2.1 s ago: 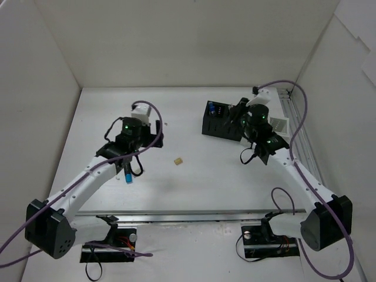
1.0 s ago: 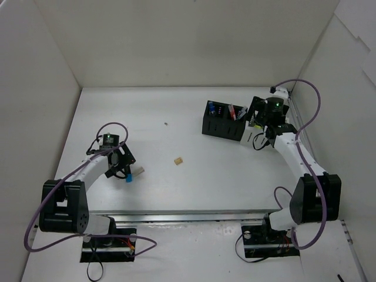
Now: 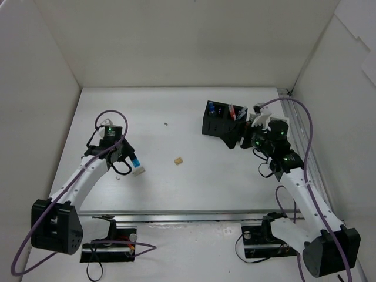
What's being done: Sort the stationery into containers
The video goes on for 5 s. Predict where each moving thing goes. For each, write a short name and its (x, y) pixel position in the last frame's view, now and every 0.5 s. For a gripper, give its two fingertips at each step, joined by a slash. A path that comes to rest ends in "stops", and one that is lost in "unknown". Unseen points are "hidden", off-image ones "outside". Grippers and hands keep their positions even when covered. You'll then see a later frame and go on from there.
black highlighter with blue cap: (132, 158) (151, 146) (154, 146) (154, 146) (153, 146) (151, 145) (150, 147) (149, 146) (150, 146) hidden hidden
robot's left gripper: (130, 152)/(132, 150) (148, 139)/(150, 137) (151, 139)/(154, 137) (150, 139)/(152, 137) (148, 139)/(150, 137) (148, 138)/(150, 135) (145, 141)/(147, 139) (147, 142)/(149, 140) (148, 141)/(150, 139) (151, 141)/(153, 138) (123, 150)/(141, 138)
robot's right gripper: (220, 136)/(235, 132) (172, 161)/(183, 150) (158, 158)/(168, 147) (158, 163)/(165, 149) (155, 164)/(162, 149) (153, 158)/(159, 146) (153, 161)/(160, 145) (152, 159)/(159, 142) (148, 151)/(156, 137) (153, 150)/(154, 147) (213, 121)/(214, 119)

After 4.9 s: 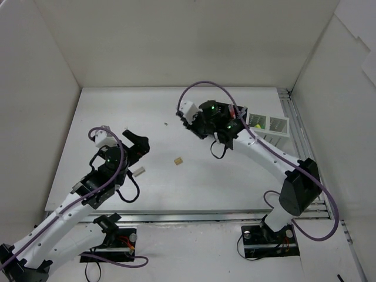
small tan eraser: (178, 161) (178, 161) (178, 161) (178, 161) (178, 161) hidden hidden hidden (172, 180) hidden hidden
robot's left gripper: (130, 149)/(146, 138) (110, 156)/(129, 144) (110, 156)/(129, 145) (110, 154)/(129, 143) (111, 155)/(130, 145) (113, 163)/(131, 152) (111, 175)/(130, 163) (113, 176)/(131, 165) (117, 176)/(135, 166) (115, 174)/(133, 164) (118, 176)/(136, 166)
robot's right gripper: (193, 129)/(194, 127) (264, 115)/(266, 112) (263, 126)/(264, 123) (257, 126)/(261, 116) (251, 119)/(261, 102) (186, 138)/(203, 126) (170, 162)/(187, 154) (174, 158)/(175, 157) (182, 147)/(190, 144) (166, 182)/(174, 177) (183, 167)/(186, 166)

